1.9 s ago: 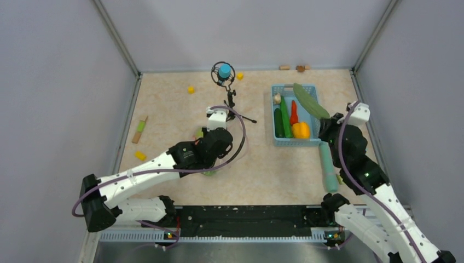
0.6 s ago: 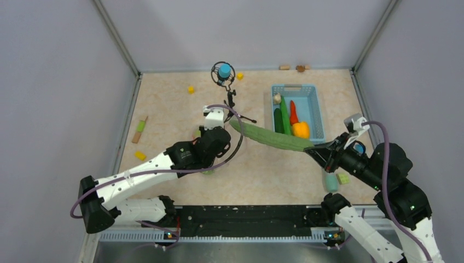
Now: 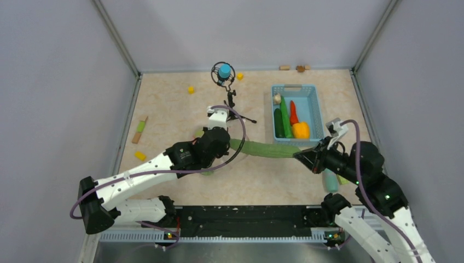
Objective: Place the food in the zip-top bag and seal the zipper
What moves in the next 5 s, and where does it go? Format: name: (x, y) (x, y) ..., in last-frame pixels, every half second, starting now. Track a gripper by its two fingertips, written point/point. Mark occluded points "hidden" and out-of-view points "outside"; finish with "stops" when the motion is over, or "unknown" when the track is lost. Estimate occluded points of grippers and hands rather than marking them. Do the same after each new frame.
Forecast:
pale green ridged gourd: (260, 149) (246, 145) (232, 140) (219, 137) (218, 140) (224, 143) (225, 143) (223, 143) (223, 146) stops
yellow bell pepper: (301, 130) (301, 130) (301, 130) (301, 130) (301, 130) (301, 130) (301, 130) (301, 130) (300, 130) (299, 128) (293, 122)
clear zip-top bag: (213, 150) (215, 152) (218, 153) (219, 154) (217, 151) (220, 149) stops
small red tomato cluster: (198, 143) (201, 153) (204, 163) (205, 172) (200, 169) (200, 165) (200, 163) hidden hidden hidden hidden
green grape bunch: (207, 169) (213, 170) (218, 171) (220, 171) (212, 168) (212, 165) (210, 162) stops
robot's left gripper: (224, 139)/(224, 139) (234, 140)/(235, 140) (242, 137)/(242, 137) (242, 138)/(242, 138) (236, 133)/(236, 133) (231, 135)/(231, 135) (223, 133)/(223, 133) (221, 134)/(221, 134) (225, 137)/(225, 137) (224, 140)/(224, 140) (224, 142)/(224, 142)
robot's right gripper: (296, 152)/(296, 152) (285, 134)/(286, 134) (253, 142)/(253, 142) (243, 140)/(243, 140) (233, 161)/(239, 156) (251, 151)/(265, 143) (275, 130)/(298, 130) (291, 127)/(312, 127) (289, 130)/(309, 129) (296, 128)/(307, 129) (292, 120)/(302, 120)

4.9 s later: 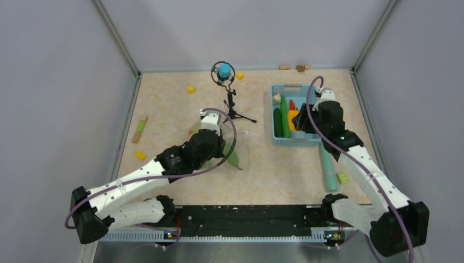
yellow bell pepper: (297, 121) (269, 133) (242, 146) (235, 145) (230, 142) (225, 138) (221, 139) (217, 141) (213, 145) (208, 149) (205, 152)
green grape bunch: (207, 163) (207, 163) (207, 164) (209, 166) (211, 169) (212, 171) (217, 173) (220, 174) (220, 169) (219, 165) (218, 162)
robot's left gripper: (224, 142)/(224, 142) (225, 144)/(225, 144) (226, 145)/(226, 145) (227, 145)/(227, 145) (229, 147)/(229, 147) (229, 148)/(229, 148) (230, 150)/(230, 150) (224, 146)/(224, 146) (217, 140)/(218, 140) (212, 129)/(213, 129) (209, 123)/(209, 123)
robot's right gripper: (295, 120)/(306, 120) (262, 140)/(269, 136) (241, 148)/(248, 143) (239, 150)/(247, 146) (233, 146)/(242, 145) (227, 141)/(235, 142) (225, 142)/(235, 144) (221, 145)/(237, 142) (231, 141)/(248, 132) (276, 115)/(298, 116) (287, 122)/(304, 126)

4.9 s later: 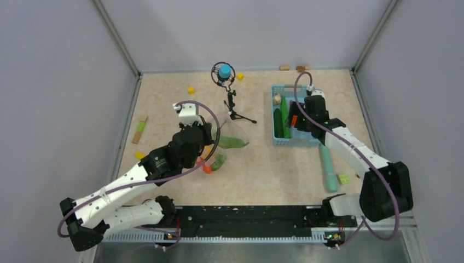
pale green ridged gourd: (219, 141) (220, 142) (221, 142) (221, 143) (221, 143) (220, 144) (225, 145) (225, 146) (225, 145) (227, 146) (231, 149)
red-orange chili pepper: (293, 113) (293, 113) (293, 113) (295, 107) (297, 99) (300, 91) (256, 112) (234, 129) (235, 142) (235, 146) (233, 146)
robot's left gripper: (209, 123)/(209, 123) (212, 123)/(212, 123) (213, 124)/(214, 124) (213, 126)/(213, 126) (211, 126)/(211, 126) (214, 127)/(214, 127) (220, 127)/(220, 127) (221, 128)/(221, 128) (222, 128)/(222, 128) (223, 128)/(223, 128) (229, 131)/(229, 131)
robot's right gripper: (287, 121)/(305, 124) (290, 124)/(305, 127) (290, 112)/(301, 114) (291, 110)/(299, 112) (298, 111)/(302, 112) (301, 87)/(305, 88) (252, 108)/(256, 106) (230, 127)/(233, 125) (231, 140)/(233, 137) (232, 145)/(234, 142) (227, 141)/(231, 140)

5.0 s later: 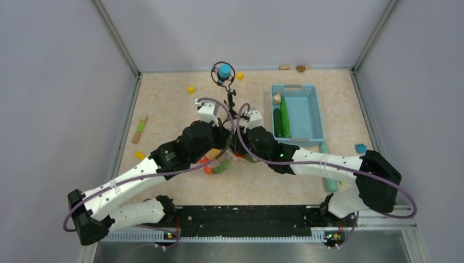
pale green ridged gourd: (231, 149) (231, 145) (232, 141) (241, 136) (240, 142) (236, 143) (231, 142) (231, 143) (231, 144) (231, 145) (223, 142)
yellow bell pepper: (212, 153) (214, 153) (216, 153) (226, 153) (221, 154) (220, 152) stops
long bright green pepper: (285, 118) (285, 118) (285, 118) (285, 118) (285, 118) (285, 118) (285, 118) (285, 118) (286, 117) (287, 112) (285, 106)
clear zip-top bag: (225, 149) (226, 149) (228, 148) (234, 145) (233, 147) (233, 146) (230, 145) (230, 145) (229, 146) (229, 147) (223, 145)
small red tomato cluster: (206, 166) (209, 166) (213, 166) (226, 165) (219, 166) (216, 165) (212, 164) (212, 165) (210, 165) (210, 165) (205, 162)
green grape bunch: (221, 166) (224, 166) (229, 165) (242, 162) (235, 165) (232, 165) (226, 164) (225, 166) (225, 166) (223, 167) (217, 163)
robot's left gripper: (229, 131)/(229, 131) (230, 132)/(230, 132) (228, 127)/(228, 127) (227, 124)/(227, 124) (223, 125)/(223, 125) (218, 124)/(218, 124) (211, 123)/(211, 123) (211, 123)/(211, 123) (212, 123)/(212, 123) (213, 124)/(213, 124) (205, 121)/(205, 121)
robot's right gripper: (228, 141)/(231, 140) (225, 141)/(237, 139) (226, 136)/(245, 130) (237, 127)/(253, 119) (239, 132)/(254, 122) (287, 110)/(304, 116) (287, 129)/(301, 132) (285, 136)/(294, 137) (285, 138)/(291, 139) (288, 132)/(291, 132) (287, 133)/(290, 133)

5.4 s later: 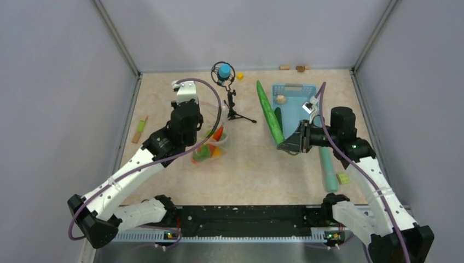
pale green ridged gourd: (207, 131) (192, 125) (199, 130) (204, 135) (212, 144) (221, 152) (225, 153) (226, 151) stops
yellow bell pepper: (214, 149) (195, 137) hidden hidden hidden hidden hidden hidden hidden (204, 156) (204, 155)
red-orange chili pepper: (217, 137) (198, 127) (193, 131) (194, 137) hidden hidden hidden hidden (210, 154) stops
long bright green pepper: (270, 115) (257, 131) (248, 142) (235, 155) (229, 151) (224, 148) (220, 142) (220, 142) (220, 142) (223, 145) (223, 145)
clear zip-top bag: (210, 137) (194, 123) (194, 129) (201, 134) (210, 143) (218, 152) (220, 150) stops
small red tomato cluster: (197, 156) (178, 140) hidden (184, 148) (191, 156) (197, 164) (203, 166) (203, 166) (202, 164) (199, 163) (199, 163)
green grape bunch: (202, 153) (184, 140) (188, 144) (192, 149) (199, 157) (206, 165) (214, 169) (214, 169) (214, 167) (212, 166) (210, 165)
robot's left gripper: (190, 104)/(190, 104) (171, 80)/(171, 80) (192, 108)/(192, 108) (204, 124)/(204, 124) (215, 138)/(215, 138) (228, 149)/(228, 149) (234, 152)/(234, 152) (232, 151)/(233, 151) (227, 144)/(227, 144) (222, 139)/(222, 139) (221, 138)/(221, 138)
robot's right gripper: (278, 146)/(279, 146) (270, 160)/(271, 159) (263, 166)/(263, 166) (254, 180)/(255, 180) (242, 176)/(245, 176) (232, 163)/(235, 163) (228, 155)/(232, 156) (227, 150)/(233, 150) (225, 145)/(240, 146) (236, 145)/(253, 142) (268, 122)/(288, 124)

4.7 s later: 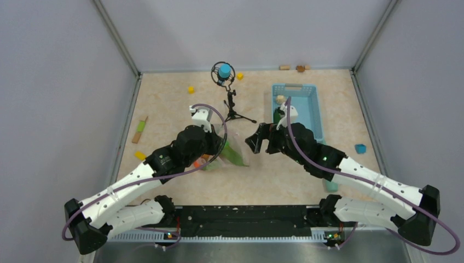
red-orange chili pepper: (209, 153) (209, 152) (210, 151) (210, 151) (211, 151) (211, 151) (212, 152) (214, 154) (216, 156) stops
dark green cucumber: (278, 122) (278, 122) (278, 122) (278, 122) (281, 122) (276, 127) (264, 135) (252, 162) (245, 157) (242, 151) (241, 153)
small red tomato cluster: (198, 163) (199, 162) (200, 162) (200, 162) (200, 162) (200, 162) (201, 163) (202, 165) (205, 168) stops
green grape bunch: (210, 166) (210, 164) (210, 163) (210, 163) (210, 163) (210, 163) (210, 163) (212, 166) (217, 170) stops
robot's left gripper: (221, 139)/(221, 139) (223, 137)/(223, 137) (224, 136)/(224, 136) (224, 136)/(224, 136) (225, 137)/(225, 137) (226, 138)/(226, 138) (228, 138)/(228, 138) (231, 144)/(231, 144) (237, 152)/(237, 152) (239, 151)/(239, 151) (236, 147)/(236, 147)
robot's right gripper: (247, 139)/(266, 136) (278, 113)/(297, 119) (276, 110)/(289, 115) (276, 117)/(287, 119) (278, 123)/(285, 124) (287, 119)/(294, 121) (262, 127)/(266, 125) (245, 164)/(247, 162) (237, 153)/(242, 154) (233, 146)/(239, 148) (235, 144)/(246, 147)

